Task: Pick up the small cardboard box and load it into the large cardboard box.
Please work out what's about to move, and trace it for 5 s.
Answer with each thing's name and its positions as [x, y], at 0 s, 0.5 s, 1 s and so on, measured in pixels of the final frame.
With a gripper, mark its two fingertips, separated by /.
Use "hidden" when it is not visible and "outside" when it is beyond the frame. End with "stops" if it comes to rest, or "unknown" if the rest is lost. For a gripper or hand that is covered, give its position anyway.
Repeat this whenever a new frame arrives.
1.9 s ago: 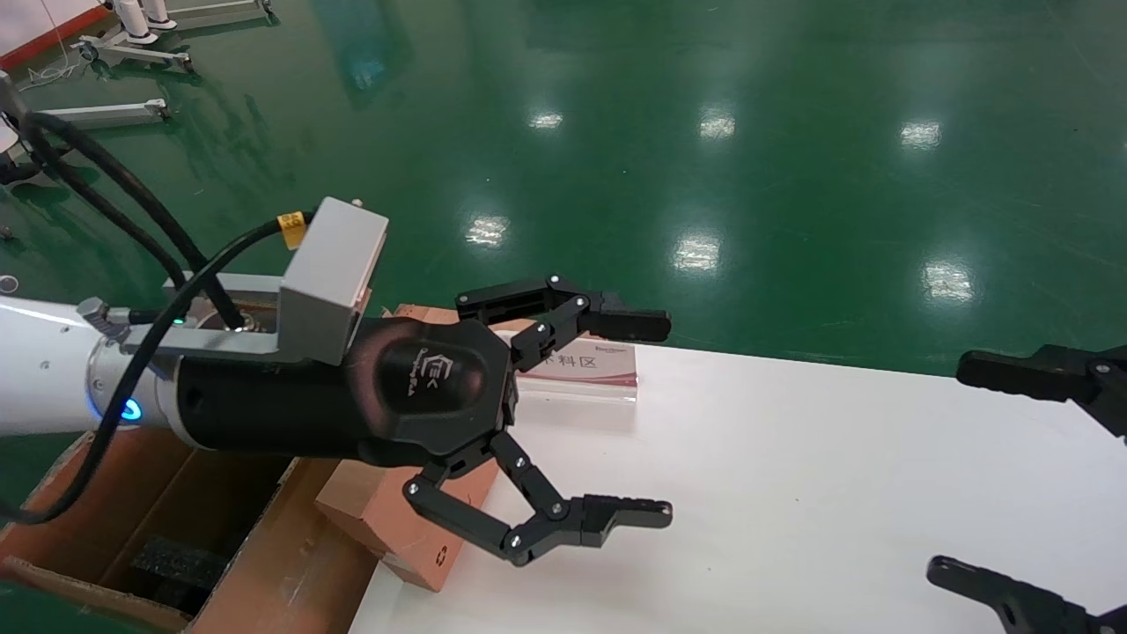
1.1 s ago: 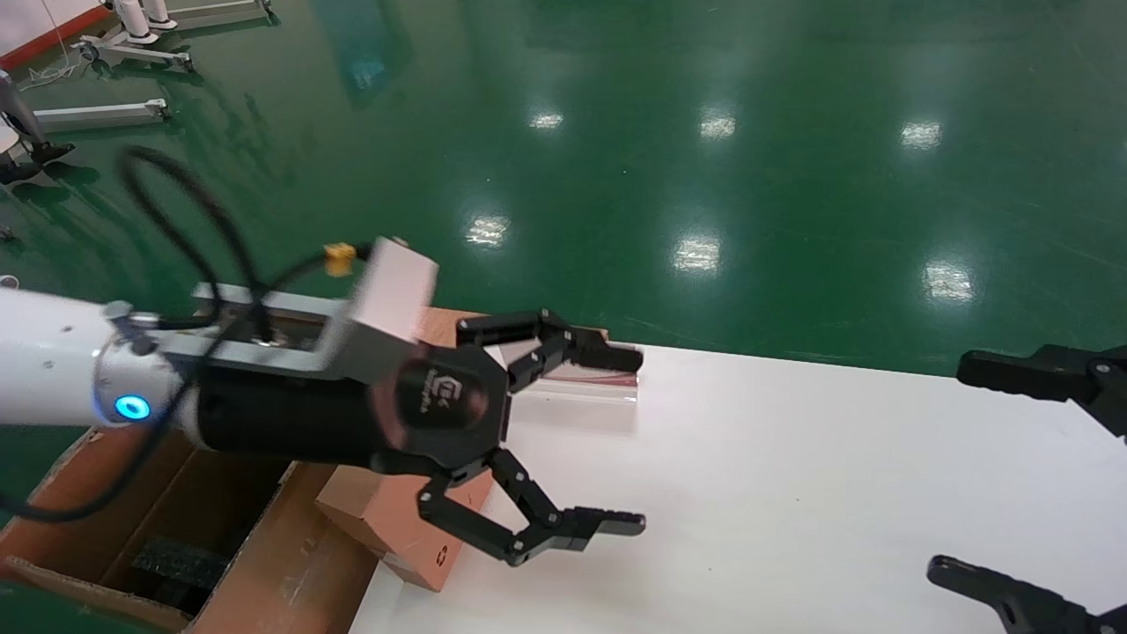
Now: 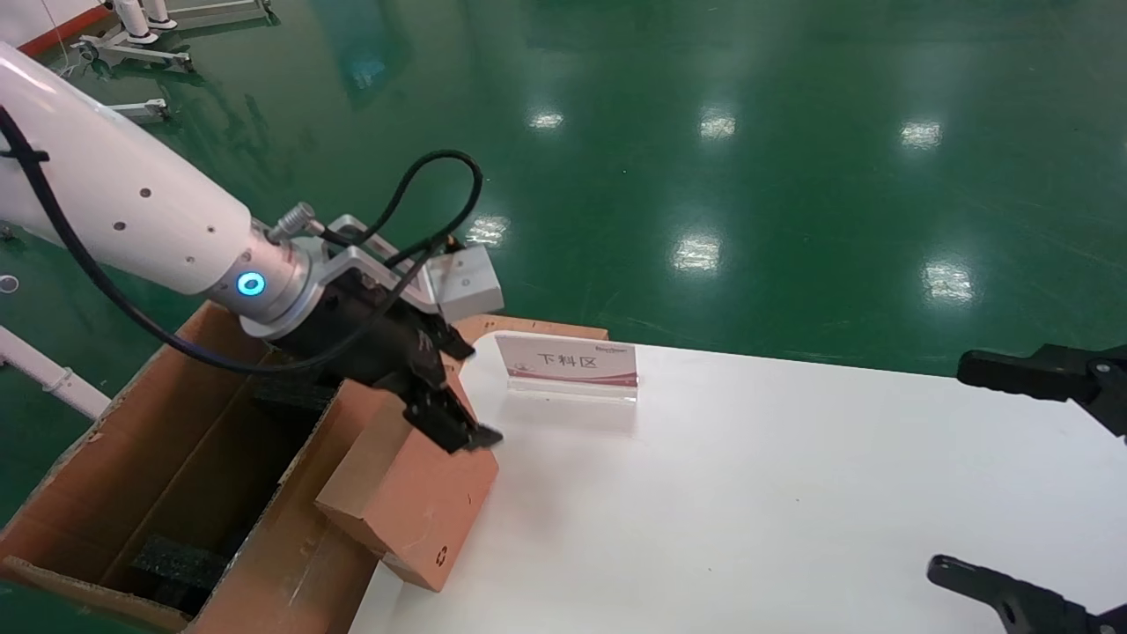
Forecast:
small cardboard box: [410, 475] [410, 475] [410, 475] [410, 475] [410, 475] [410, 475] [410, 476] [407, 478] [404, 389] [366, 221] [190, 276]
robot's left gripper: [502, 439]/[490, 365] [464, 456]/[448, 384] [422, 471]/[401, 403] [399, 504]/[376, 437] [406, 515]/[380, 450] [415, 511]/[386, 448] [413, 510]/[387, 451] [412, 504]/[392, 460] [424, 453]/[412, 428] [364, 241]/[350, 216] [202, 272]/[184, 248]
robot's right gripper: [1078, 599]/[1093, 404] [1078, 599]/[1093, 404] [1078, 599]/[1093, 404] [1078, 599]/[1093, 404] [1078, 599]/[1093, 404] [1078, 598]/[1093, 404] [1072, 590]/[1087, 407] [1048, 552]/[1061, 425] [1033, 506]/[1039, 454] [1031, 484]/[1033, 473] [1031, 483]/[1033, 474]

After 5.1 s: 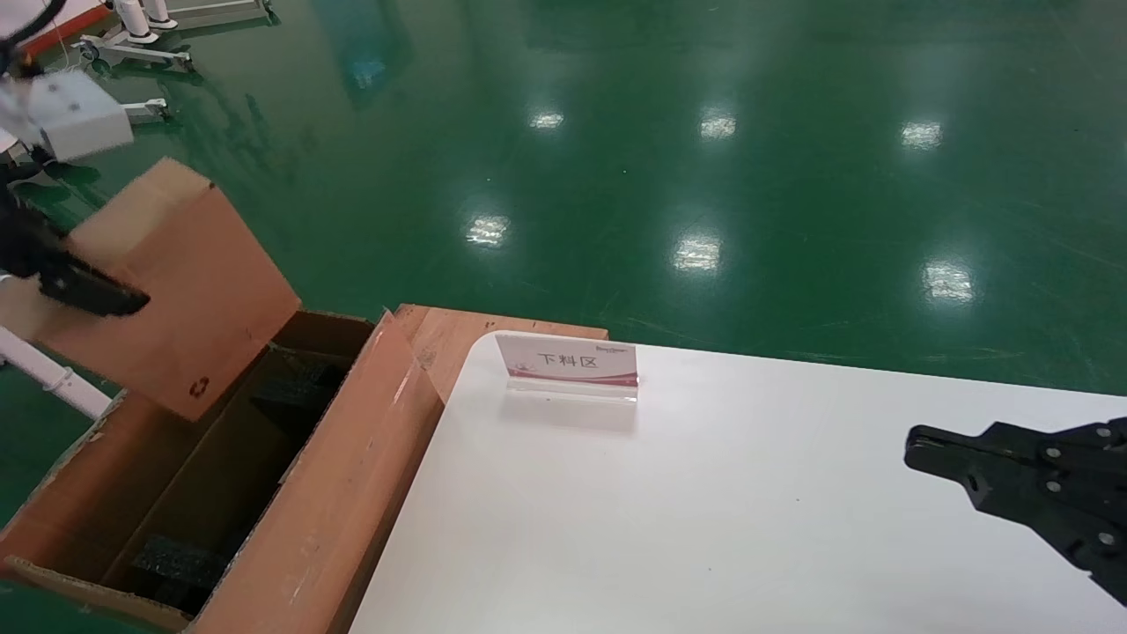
small cardboard box: [155, 287] [157, 412] [183, 444] [166, 432] [157, 432] [156, 439] [158, 447] [160, 456] [161, 463] [194, 464] [254, 500]
robot's left gripper: [187, 301]/[169, 278] [178, 410]/[159, 392] [198, 450]/[178, 436] [185, 443]/[166, 429] [173, 438]/[154, 423] [175, 435]/[157, 421] [175, 443]/[157, 429] [165, 461]/[147, 448] [160, 470]/[140, 455] [167, 472]/[133, 447] [210, 449]/[167, 410]
robot's right gripper: [1031, 483]/[1033, 474] [1031, 495]/[1036, 463] [1041, 538]/[1053, 432] [1065, 580]/[1080, 411] [1078, 597]/[1093, 404] stops

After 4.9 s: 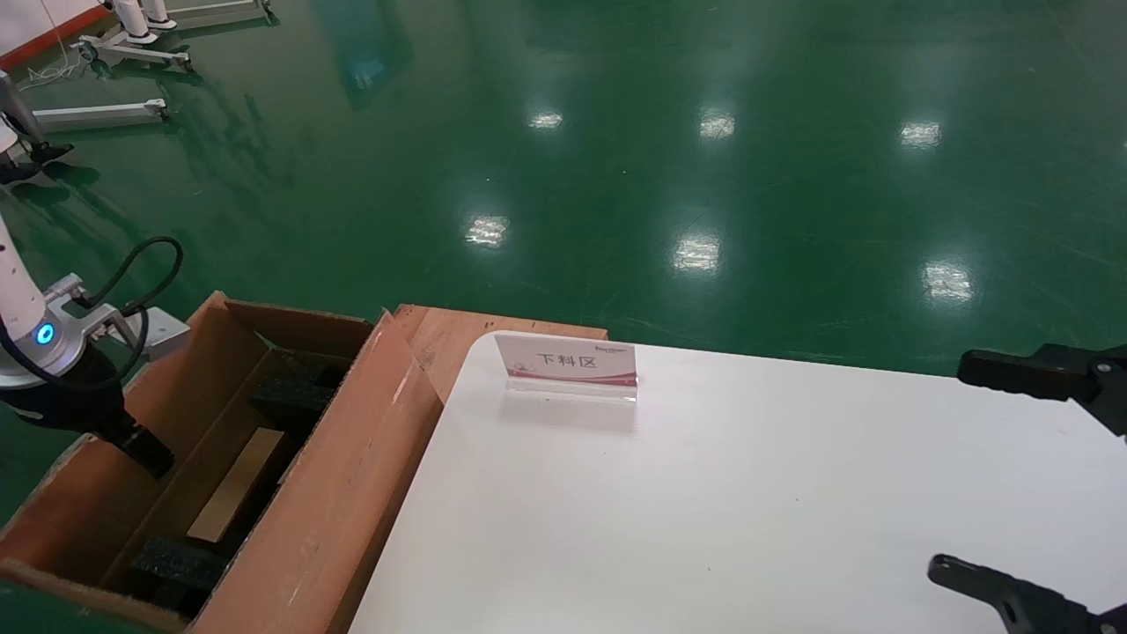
robot's left gripper: [193, 459]/[150, 423] [306, 401]/[269, 351] [374, 392]/[342, 336] [473, 422]/[452, 357] [580, 469]/[568, 385] [665, 515]/[664, 395] [674, 536]/[682, 370] [669, 536]/[677, 364] stops

